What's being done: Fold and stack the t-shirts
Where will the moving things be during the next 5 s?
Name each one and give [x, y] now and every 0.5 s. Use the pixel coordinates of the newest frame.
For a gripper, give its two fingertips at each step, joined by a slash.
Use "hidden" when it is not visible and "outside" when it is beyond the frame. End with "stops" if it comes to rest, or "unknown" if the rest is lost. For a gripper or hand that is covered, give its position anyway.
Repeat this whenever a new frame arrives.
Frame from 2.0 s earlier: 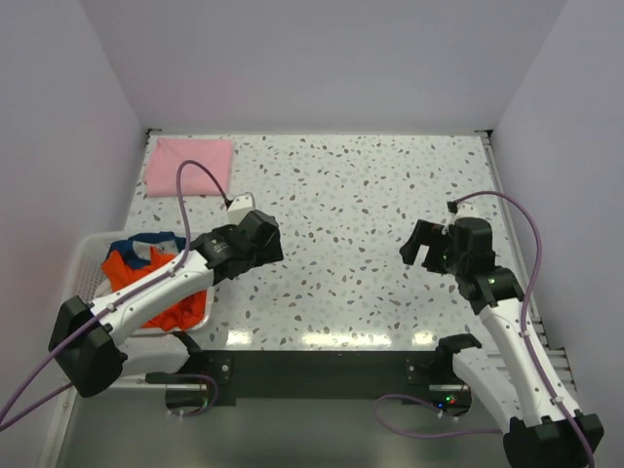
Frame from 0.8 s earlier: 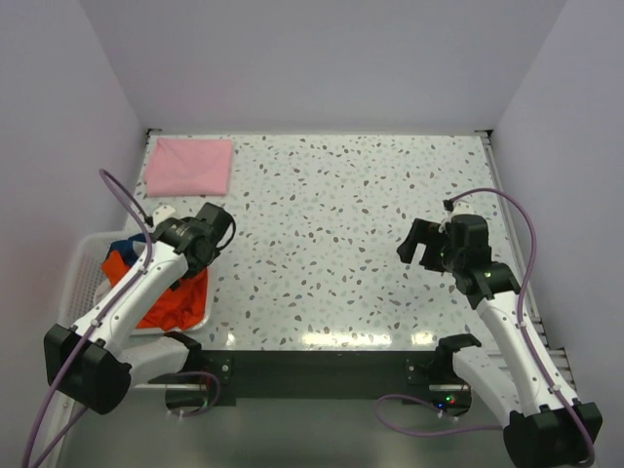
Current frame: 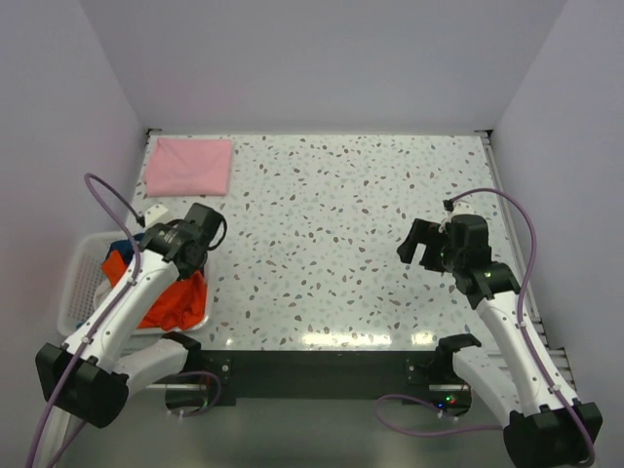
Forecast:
orange t-shirt: [163, 290] [173, 259] [220, 182] [323, 187] [351, 230] [354, 234] [354, 234] [354, 234] [353, 234] [348, 235] [333, 227]
robot's left gripper: [181, 267]/[181, 267] [157, 202]/[157, 202] [202, 121]/[202, 121] [318, 147]/[318, 147] [347, 210]/[354, 211] [305, 221]/[337, 224] [294, 258]/[323, 260] [319, 261]/[326, 261] [319, 255]/[319, 255] [309, 252]/[309, 252] [277, 212]/[277, 212]
robot's right gripper: [399, 249]/[430, 255] [399, 249]/[431, 255] [405, 248]/[438, 256] [423, 247]/[457, 259] [431, 249]/[466, 262] [418, 253]/[452, 265] [389, 265]/[417, 274] [370, 271]/[397, 277] [357, 270]/[385, 273] [367, 265]/[372, 266] [400, 223]/[401, 223]

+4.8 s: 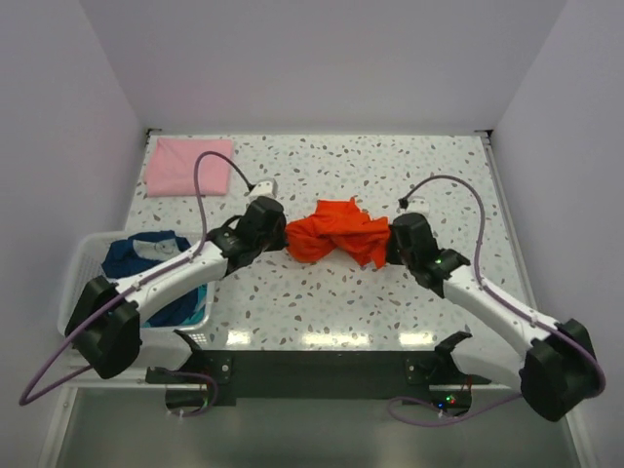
orange t-shirt: [338, 233] [321, 213] [320, 216] [336, 224] [351, 225] [355, 223] stops
robot's left gripper: [285, 236]/[285, 236] [247, 161]/[247, 161] [218, 145]/[218, 145] [280, 143]/[282, 143] [273, 187]/[303, 185] [251, 221]/[283, 215] [252, 265]/[275, 260] [259, 269]/[267, 267] [265, 266]/[265, 266] stops
robot's right gripper: [388, 247]/[388, 247] [427, 190]/[427, 190] [453, 188]/[454, 188] [431, 171]/[431, 171] [406, 200]/[436, 206] [416, 218]/[448, 231] [421, 234]/[452, 249] [421, 237]/[453, 251] [415, 251]/[446, 266] [406, 286]/[429, 299] [405, 299]/[419, 306]

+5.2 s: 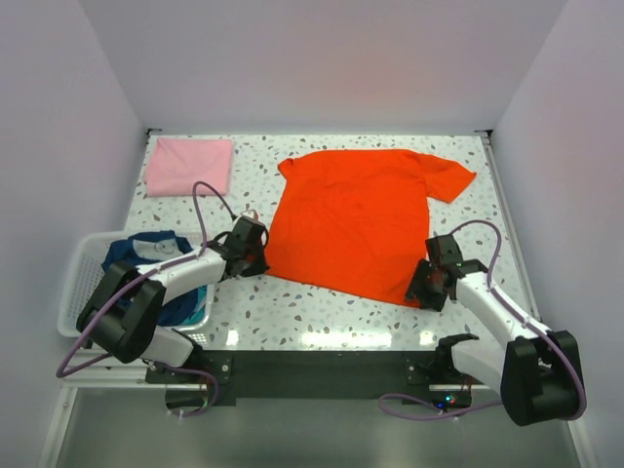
orange t-shirt: [357, 222] [357, 222] [372, 183] [360, 178] [336, 237] [334, 255] [330, 266] [330, 266] [330, 266] [346, 244] [357, 228]
robot's left gripper: [264, 268]/[264, 268] [265, 265]/[265, 265] [267, 165]/[267, 165] [195, 86]/[195, 86] [184, 74]/[184, 74] [288, 120]/[308, 119] [277, 146]/[309, 146] [277, 235]/[309, 235] [261, 278]/[292, 274] [274, 225]/[304, 219] [310, 175]/[336, 171]
robot's right gripper: [406, 299]/[420, 306] [411, 295]/[411, 295] [447, 195]/[447, 195] [539, 150]/[539, 150] [534, 154]/[534, 154] [445, 155]/[445, 155] [415, 168]/[445, 179] [370, 198]/[399, 200] [373, 206]/[401, 207] [407, 209]/[436, 218] [413, 250]/[442, 264]

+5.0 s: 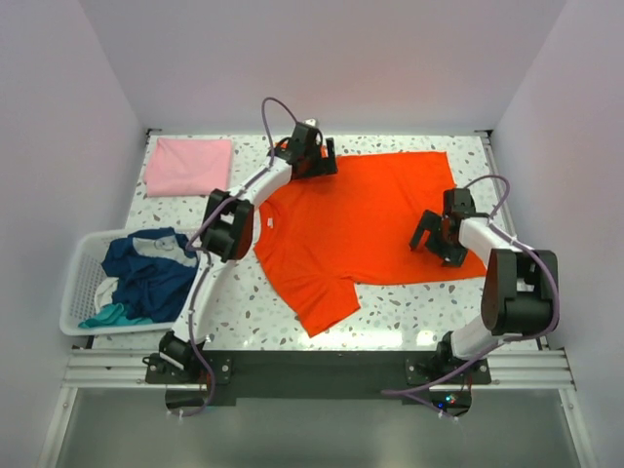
orange t-shirt: [357, 228] [357, 228] [357, 228] [349, 224] [342, 217] [341, 214] [341, 214] [341, 214] [341, 222] [335, 234] [335, 234]
robot's left gripper: [310, 175]/[336, 171] [295, 173]/[325, 170] [279, 236]/[309, 234] [261, 227]/[290, 222] [254, 208]/[282, 203] [263, 239]/[295, 237] [267, 304]/[293, 301] [279, 304]/[289, 303] [272, 314]/[272, 314] [263, 335]/[263, 335] [266, 330]/[266, 330]
robot's right gripper: [413, 248]/[442, 263] [419, 219]/[449, 233] [409, 207]/[437, 218] [407, 210]/[435, 221] [404, 209]/[432, 220] [425, 203]/[455, 219] [424, 228]/[454, 245] [424, 231]/[455, 248] [428, 241]/[458, 259] [427, 269]/[454, 290] [433, 286]/[448, 302]

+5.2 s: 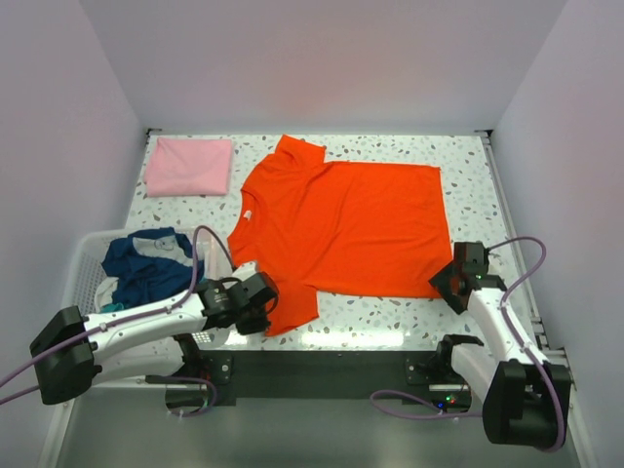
orange t-shirt: [335, 234] [335, 234] [336, 233] [339, 230] [340, 223] [338, 216] [337, 211] stops
robot's left gripper: [266, 328]/[266, 328] [265, 324]/[265, 324] [264, 320]/[264, 320] [271, 293]/[271, 293] [276, 253]/[276, 253] [273, 226]/[273, 226] [272, 208]/[272, 208] [279, 188]/[281, 188] [263, 183]/[292, 179] [273, 223]/[301, 218] [268, 226]/[297, 220]
robot's right gripper: [435, 286]/[449, 302] [442, 286]/[444, 287] [445, 293]/[445, 293] [441, 285]/[441, 285] [443, 263]/[443, 263] [442, 246]/[443, 247] [443, 241]/[444, 242] [443, 236]/[448, 240] [432, 212]/[458, 231] [401, 226]/[428, 241] [400, 201]/[425, 215]

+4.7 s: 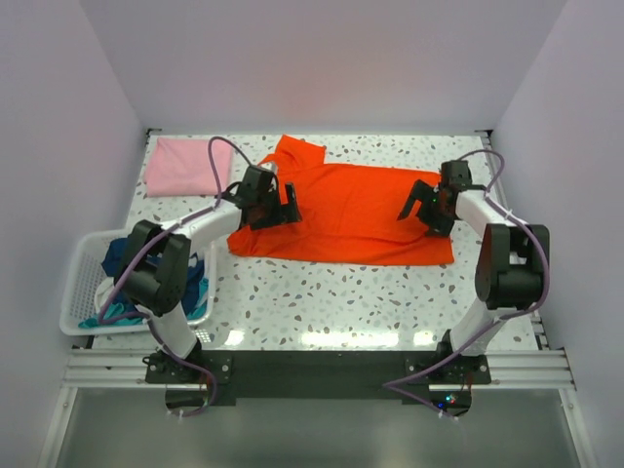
orange t-shirt: [337, 210] [337, 210] [337, 210] [335, 234] [335, 240] stops
robot's left gripper: [272, 225]/[300, 219] [267, 223]/[296, 216] [271, 226]/[299, 219] [261, 251]/[289, 243] [269, 241]/[300, 235] [291, 243]/[315, 242] [296, 242]/[310, 241] [303, 242]/[305, 242] [302, 241]/[311, 242] [298, 220]/[329, 223] [274, 142]/[304, 137]
robot's right gripper: [399, 219]/[425, 233] [403, 202]/[430, 216] [402, 240]/[430, 254] [406, 261]/[434, 276] [411, 257]/[441, 272] [416, 261]/[446, 276] [417, 262]/[448, 276] [417, 262]/[448, 276] [417, 262]/[448, 276] [418, 259]/[449, 273] [420, 246]/[452, 261]

